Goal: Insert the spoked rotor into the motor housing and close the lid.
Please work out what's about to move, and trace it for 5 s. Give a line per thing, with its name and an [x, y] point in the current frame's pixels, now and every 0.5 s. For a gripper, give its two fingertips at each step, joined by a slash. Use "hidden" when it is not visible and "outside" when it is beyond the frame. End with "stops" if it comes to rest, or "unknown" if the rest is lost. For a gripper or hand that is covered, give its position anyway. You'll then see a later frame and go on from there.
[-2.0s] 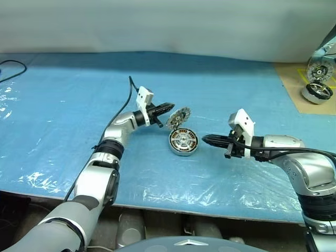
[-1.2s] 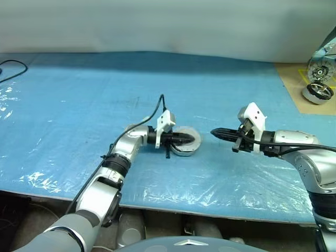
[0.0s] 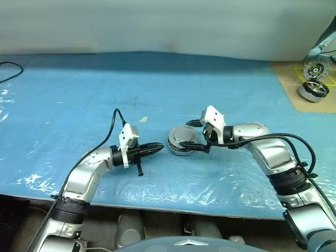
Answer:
silver motor housing: [182, 142] [180, 142] [179, 141] [175, 140] [172, 139] [171, 136] [174, 132] [175, 131] [177, 133] [175, 140] [176, 139]
round silver lid: [183, 138] [181, 138] [180, 137] [176, 137] [173, 135] [171, 133] [174, 130] [176, 129] [177, 131] [176, 137] [177, 135]
left gripper: [164, 146]/[163, 144] [163, 146]/[162, 144] [162, 146]/[161, 144] [162, 145]/[161, 144] [164, 143]/[163, 142] [165, 139]/[164, 137] [164, 134]/[163, 132] [161, 129]/[160, 128] [160, 124]/[159, 123] [167, 124]/[166, 122] [169, 129]/[167, 127]
right gripper: [179, 143]/[185, 123] [176, 144]/[180, 127] [174, 142]/[178, 127] [170, 142]/[174, 126] [166, 140]/[172, 125] [164, 136]/[172, 123] [167, 133]/[175, 121] [169, 133]/[176, 119] [171, 135]/[177, 121] [169, 142]/[174, 127] [171, 139]/[176, 124]

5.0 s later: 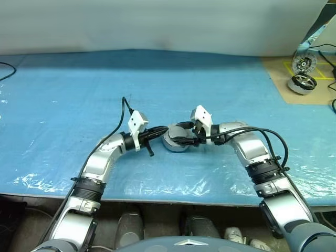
left gripper: [169, 129]/[167, 127] [168, 129]/[167, 128] [168, 133]/[167, 131] [168, 134]/[166, 133] [168, 134]/[167, 133] [169, 134]/[168, 133] [170, 134]/[169, 133] [171, 135]/[170, 134] [170, 137]/[169, 135] [167, 129]/[166, 127] [164, 122]/[163, 121]
right gripper: [171, 139]/[176, 124] [170, 142]/[174, 126] [170, 141]/[174, 126] [171, 141]/[175, 126] [173, 139]/[178, 125] [177, 134]/[184, 124] [181, 130]/[190, 123] [192, 137]/[194, 139] [179, 135]/[182, 141] [176, 135]/[179, 141] [173, 133]/[175, 141]

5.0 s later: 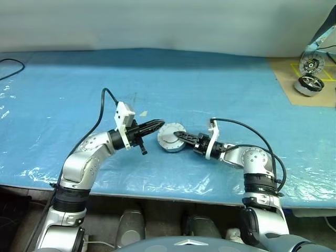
silver motor housing: [172, 139] [170, 122] [167, 112] [166, 113] [165, 115] [163, 114] [161, 113] [150, 111] [134, 110] [128, 110] [125, 111]
round silver lid: [172, 136] [169, 120] [167, 109] [165, 111] [164, 113] [163, 112] [161, 111] [150, 110] [134, 108] [128, 108] [124, 109]
left gripper: [164, 122]/[163, 121] [155, 120]/[153, 121] [149, 117]/[148, 121] [157, 111]/[155, 120] [166, 109]/[164, 118] [167, 106]/[164, 116] [164, 105]/[162, 115] [154, 104]/[152, 113] [137, 102]/[136, 111] [129, 104]/[133, 112] [120, 108]/[133, 114]
right gripper: [173, 133]/[175, 141] [173, 116]/[174, 125] [171, 105]/[173, 115] [170, 107]/[172, 117] [169, 109]/[171, 118] [167, 108]/[169, 118] [169, 103]/[172, 115] [172, 102]/[175, 113] [174, 103]/[179, 111] [182, 105]/[192, 110] [195, 109]/[211, 109]

